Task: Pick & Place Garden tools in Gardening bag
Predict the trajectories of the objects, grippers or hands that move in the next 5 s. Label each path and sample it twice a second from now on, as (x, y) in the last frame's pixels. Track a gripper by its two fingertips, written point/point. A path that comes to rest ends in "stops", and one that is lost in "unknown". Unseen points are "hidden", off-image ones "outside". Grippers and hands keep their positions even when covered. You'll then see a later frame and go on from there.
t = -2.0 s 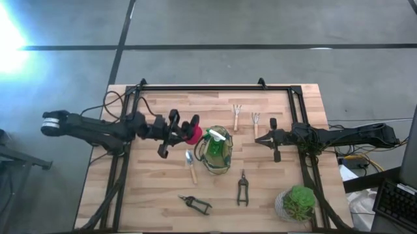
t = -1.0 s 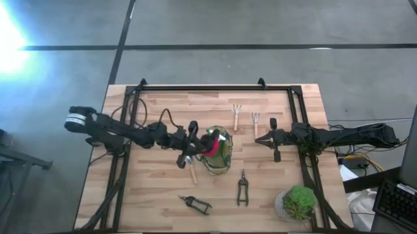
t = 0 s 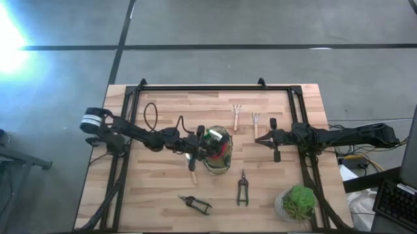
red twine spool: (218, 150) (220, 153) (220, 155) (219, 155) (218, 155) (216, 155) (215, 157) (219, 159) stops
robot's left gripper: (218, 151)/(217, 154) (219, 153)/(218, 156) (218, 156)/(217, 159) (217, 156)/(217, 159) (217, 156)/(216, 161) (214, 152)/(213, 162) (207, 149)/(206, 159) (197, 150)/(196, 159) (190, 148)/(189, 157) (182, 149)/(183, 158) (180, 151)/(179, 160)

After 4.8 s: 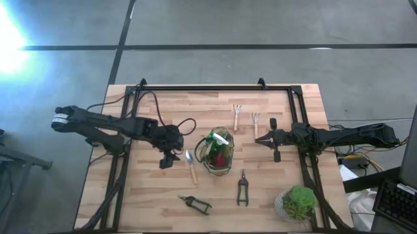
robot's left gripper: (181, 150)/(179, 159) (182, 153)/(181, 161) (183, 152)/(184, 160) (182, 147)/(185, 154) (181, 147)/(186, 153) (188, 157)/(190, 164) (188, 154)/(193, 159) (190, 164)/(192, 171) (193, 167)/(191, 176) (190, 183)/(186, 192) (194, 194)/(190, 203)

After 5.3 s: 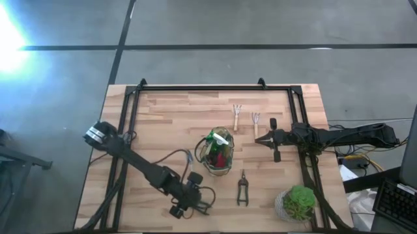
dark green pruning shears: (196, 204) (196, 204) (196, 204) (196, 204) (196, 204) (196, 204) (203, 202) (216, 198) (218, 187) (217, 175) (215, 167)
robot's left gripper: (199, 197)/(194, 206) (204, 197)/(200, 205) (206, 198)/(203, 206) (207, 199)/(203, 207) (206, 201)/(204, 205) (206, 203)/(206, 204) (214, 198)/(214, 199) (228, 196)/(228, 197) (234, 187)/(234, 189) (223, 164)/(222, 165) (224, 163)/(224, 164)

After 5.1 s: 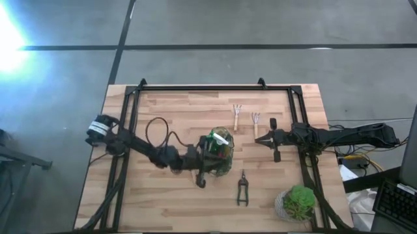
red twine spool: (219, 159) (219, 159) (219, 159) (218, 159) (217, 158) (212, 154) (208, 149) (204, 145) (205, 144) (204, 148) (203, 148)
green gardening bag: (217, 151) (217, 151) (217, 151) (216, 151) (216, 151) (214, 147) (211, 143) stops
green spray bottle: (217, 143) (217, 143) (217, 143) (216, 143) (216, 143) (215, 139) (213, 136) stops
dark green pruning shears: (214, 166) (220, 164) (222, 168) (219, 169) (217, 170) (211, 164) (203, 156) (197, 150) (197, 150) (196, 155) (197, 156)
robot's left gripper: (225, 159)/(225, 161) (226, 155)/(227, 156) (228, 160)/(229, 161) (228, 162)/(229, 163) (225, 163)/(225, 164) (218, 152)/(218, 154) (209, 146)/(210, 147) (204, 137)/(205, 138) (204, 139)/(204, 140) (203, 144)/(204, 145) (203, 144)/(204, 146)

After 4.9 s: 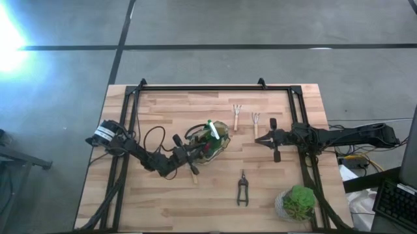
robot's left gripper: (203, 143)/(204, 145) (203, 144)/(205, 146) (203, 144)/(205, 148) (202, 144)/(206, 151) (197, 145)/(199, 152) (196, 145)/(199, 152) (196, 147)/(197, 155) (194, 148)/(195, 156) (192, 148)/(193, 156) (182, 135)/(185, 142) (174, 128)/(178, 132)

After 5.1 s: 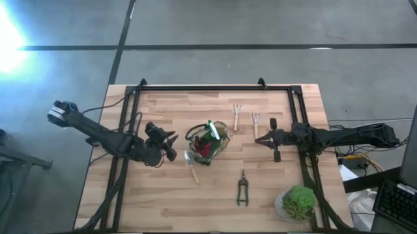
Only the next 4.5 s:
robot's left gripper: (175, 132)/(178, 135) (179, 138)/(179, 139) (183, 145)/(183, 146) (200, 168)/(200, 168) (204, 178)/(204, 178) (212, 183)/(212, 183) (212, 181)/(212, 181) (212, 179)/(212, 179) (211, 175)/(211, 175) (207, 170)/(207, 170)
robot's right gripper: (255, 142)/(255, 141) (255, 142)/(255, 141) (255, 138)/(255, 138) (258, 129)/(258, 129) (261, 120)/(262, 119) (238, 110)/(238, 110) (219, 108)/(219, 108) (213, 111)/(213, 111) (210, 121)/(210, 121) (214, 128)/(214, 128)

